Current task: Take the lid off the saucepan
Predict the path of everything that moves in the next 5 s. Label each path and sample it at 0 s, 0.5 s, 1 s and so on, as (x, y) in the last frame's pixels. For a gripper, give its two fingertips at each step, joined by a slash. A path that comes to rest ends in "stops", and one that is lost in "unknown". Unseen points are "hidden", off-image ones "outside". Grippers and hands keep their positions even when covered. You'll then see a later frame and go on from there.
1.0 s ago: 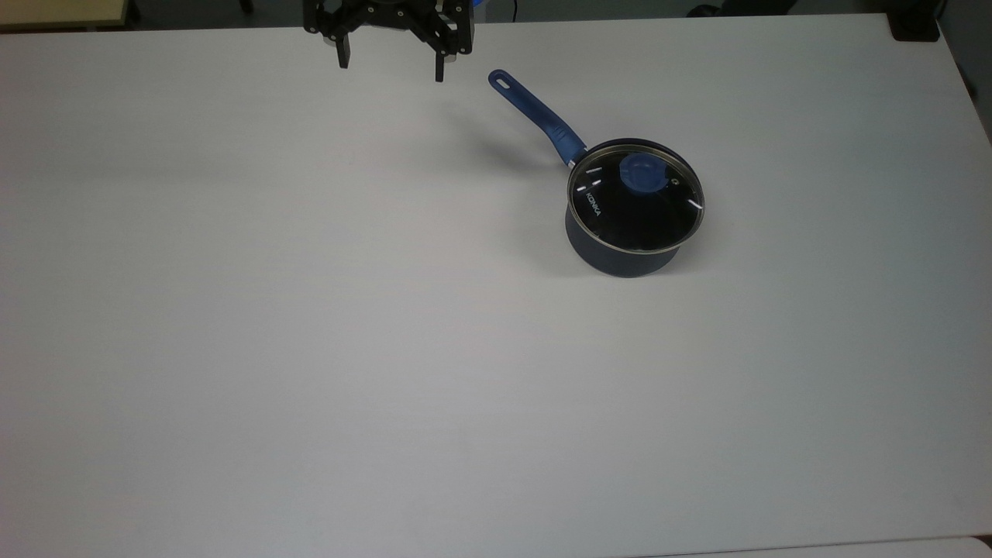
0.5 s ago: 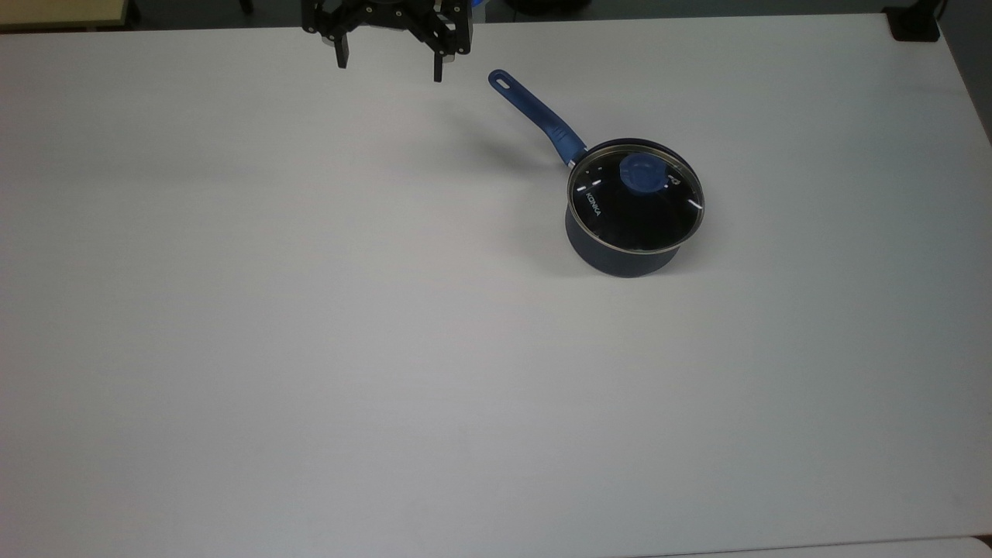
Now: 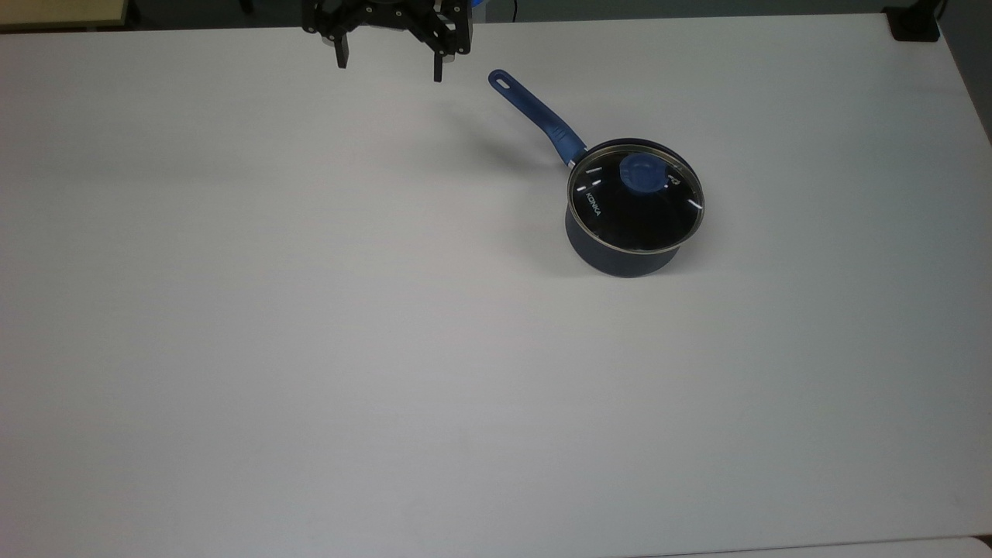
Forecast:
glass lid with blue knob: (635, 195) (635, 195) (635, 195) (635, 195) (636, 195) (639, 196) (627, 194) (551, 196) (444, 214) (418, 221) (415, 225)
gripper: (347, 61)/(434, 74) (354, 67)/(440, 75) (470, 107)/(550, 101) (586, 132)/(660, 125) (614, 170)/(684, 167) (623, 177)/(667, 175) (620, 173)/(665, 172) (531, 175)/(579, 175) (406, 192)/(453, 192) (398, 201)/(441, 201) (394, 205)/(436, 206)

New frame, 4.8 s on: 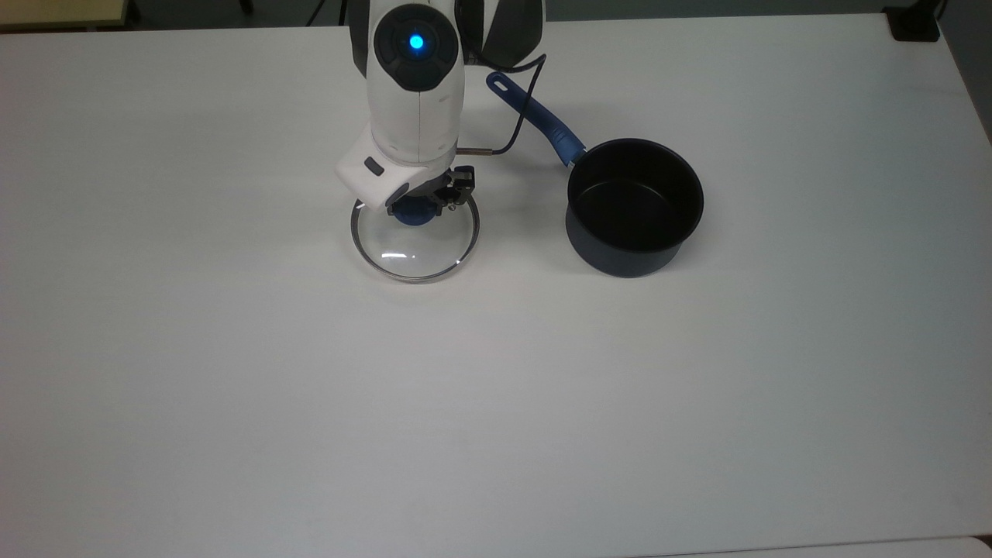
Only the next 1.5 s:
gripper: (394, 204)/(436, 205) (385, 206)/(439, 206) (371, 195)/(441, 197) (356, 93)/(437, 108)

